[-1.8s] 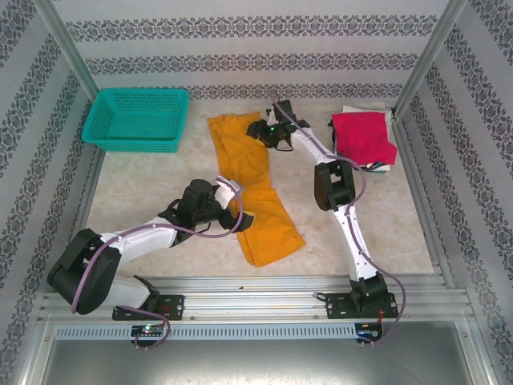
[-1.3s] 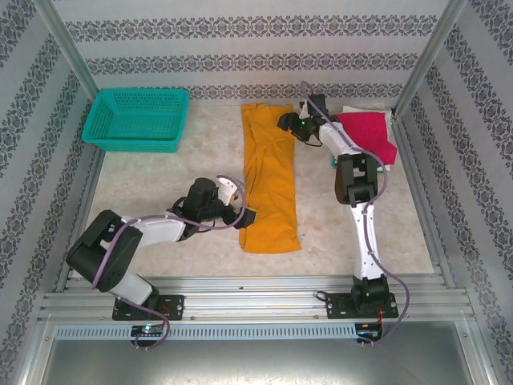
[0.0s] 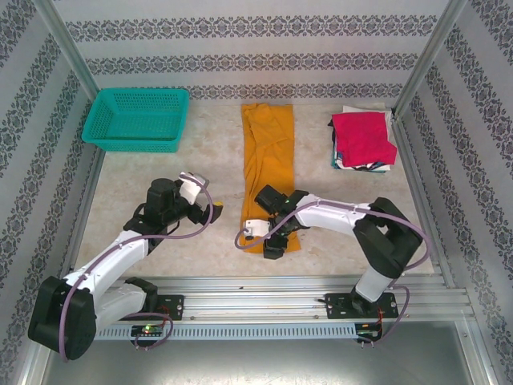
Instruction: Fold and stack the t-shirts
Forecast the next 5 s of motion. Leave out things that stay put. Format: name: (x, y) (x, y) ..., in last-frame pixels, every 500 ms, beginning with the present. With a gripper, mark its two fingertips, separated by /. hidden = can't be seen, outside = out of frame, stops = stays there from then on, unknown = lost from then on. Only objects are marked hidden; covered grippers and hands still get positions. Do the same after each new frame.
orange t-shirt: (269, 179) (269, 174) (269, 169) (268, 163) (268, 155) stops
robot's left gripper: (198, 185)/(220, 202) (197, 188)/(219, 205) (202, 190)/(222, 209) (208, 191)/(225, 213) (208, 189)/(225, 212) (208, 190)/(225, 212) (209, 189)/(226, 212) (209, 190)/(226, 212) (209, 189)/(226, 211) (228, 168)/(249, 181) (257, 177)/(275, 182)
robot's right gripper: (267, 254)/(267, 240) (268, 239)/(268, 238) (271, 238)/(271, 238) (268, 190)/(268, 190) (266, 162)/(266, 162) (267, 156)/(267, 156) (268, 155)/(268, 155) (270, 156)/(270, 156) (269, 160)/(272, 145) (276, 143)/(289, 136) (279, 159)/(287, 162)

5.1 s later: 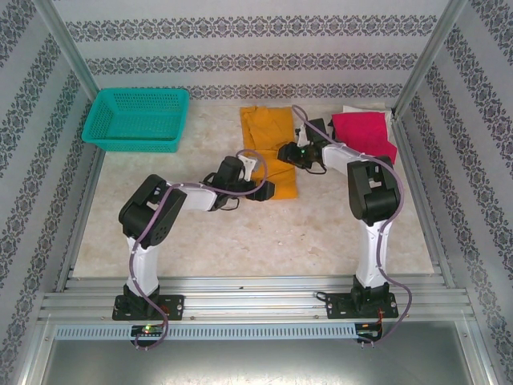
orange t-shirt: (269, 152) (267, 154) (266, 156) (265, 156) (266, 160) (268, 168) (270, 180) (271, 189) (270, 182) (269, 174) (269, 167)
robot's left gripper: (254, 183)/(273, 188) (244, 181)/(264, 187) (198, 164)/(222, 174) (186, 175)/(211, 189) (189, 179)/(214, 194) (202, 173)/(226, 178) (228, 170)/(242, 167) (239, 172)/(243, 171) stops
robot's right gripper: (280, 157)/(289, 160) (290, 146)/(304, 146) (254, 207)/(258, 188) (265, 204)/(266, 190) (266, 199)/(266, 197) (267, 208)/(267, 208) (277, 224)/(277, 223) (275, 220)/(275, 220) (271, 199)/(271, 199) (270, 162)/(270, 161) (265, 147)/(265, 146)

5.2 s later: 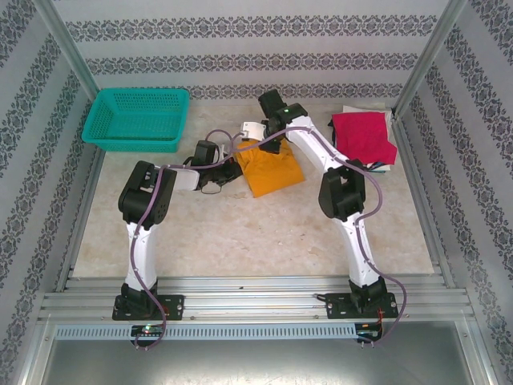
orange t-shirt: (269, 165) (269, 165) (270, 166) (271, 166) (272, 166) (268, 165) (266, 164) (260, 166) (254, 168) stops
robot's left gripper: (242, 172)/(242, 172) (241, 173)/(242, 172) (227, 175)/(238, 169) (250, 157)/(257, 156) (253, 166)/(258, 165) (250, 166)/(257, 165) (243, 155)/(258, 153) (222, 171)/(238, 166) (229, 176)/(241, 172) stops
robot's right gripper: (264, 145)/(264, 144) (261, 152)/(264, 138) (271, 134)/(288, 123) (271, 140)/(283, 142) (262, 140)/(270, 144) (270, 120)/(279, 125) (277, 144)/(289, 151) (270, 164)/(283, 169) (276, 158)/(288, 167) (262, 158)/(273, 166) (261, 162)/(261, 162)

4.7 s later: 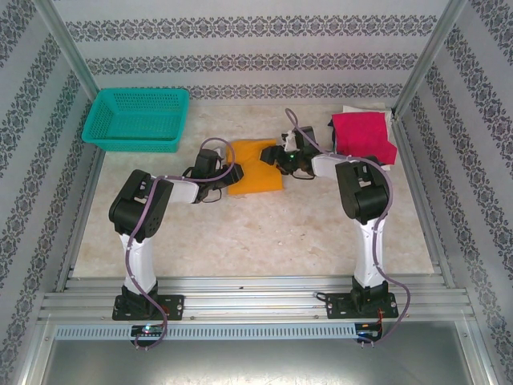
orange t-shirt: (254, 167) (253, 165) (292, 147) (324, 132) (333, 129) (344, 118) (355, 113) (361, 116) (365, 123) (369, 128) (369, 127)
robot's left gripper: (233, 175)/(241, 171) (227, 176)/(243, 171) (216, 167)/(239, 165) (218, 169)/(240, 168) (219, 169)/(241, 169) (221, 170)/(242, 170) (222, 172)/(243, 171) (224, 171)/(244, 170) stops
robot's right gripper: (259, 158)/(268, 165) (263, 161)/(263, 162) (297, 145)/(298, 145) (325, 118)/(326, 117) (338, 117)/(339, 116) (348, 102)/(349, 101) (359, 98)/(360, 98) (367, 106)/(368, 106) (374, 116)/(375, 116) (368, 125)/(392, 122) (351, 117)/(378, 115)

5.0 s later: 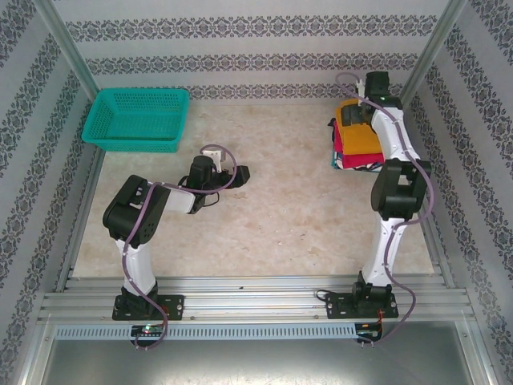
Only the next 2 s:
robot's left gripper: (227, 171)/(247, 170) (227, 169)/(247, 168) (212, 167)/(232, 166) (162, 166)/(190, 166) (149, 187)/(176, 186)
robot's right gripper: (351, 118)/(378, 115) (345, 127)/(371, 127) (341, 125)/(369, 124) (340, 179)/(368, 181) (338, 174)/(365, 176)

